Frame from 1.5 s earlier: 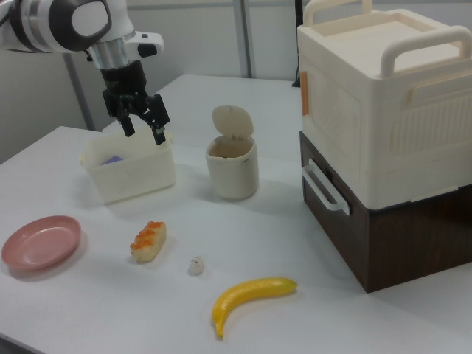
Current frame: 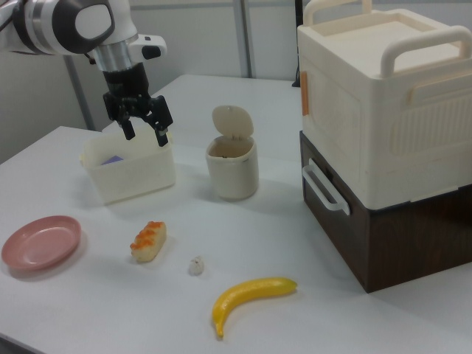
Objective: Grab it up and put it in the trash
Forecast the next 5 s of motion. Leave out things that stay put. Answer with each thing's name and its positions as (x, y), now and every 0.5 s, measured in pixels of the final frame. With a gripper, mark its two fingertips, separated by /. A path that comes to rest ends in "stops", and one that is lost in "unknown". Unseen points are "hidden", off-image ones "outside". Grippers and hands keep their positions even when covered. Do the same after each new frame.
crumpled white paper ball: (196, 265) (196, 265) (196, 265) (196, 265) (196, 265) (196, 266) (199, 267) (205, 240) (214, 187) (224, 134) (225, 134)
gripper: (164, 144)/(134, 138) (163, 148)/(134, 142) (162, 172)/(132, 166) (177, 220)/(149, 210) (206, 255)/(179, 248) (212, 263)/(184, 257) (213, 269)/(187, 264) (205, 269)/(200, 269) (204, 204)/(201, 204) (220, 139)/(218, 138) (222, 135)/(221, 134)

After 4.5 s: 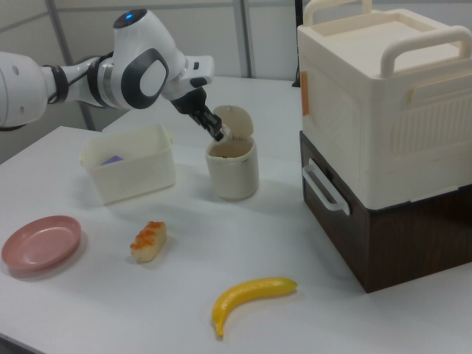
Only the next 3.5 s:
gripper: (220, 139)/(218, 137) (222, 135)/(221, 134) (226, 139)/(220, 133) (227, 132)/(213, 118) (211, 139)/(188, 135) (176, 122)/(148, 115) (161, 135)/(134, 127) (166, 139)/(139, 132)

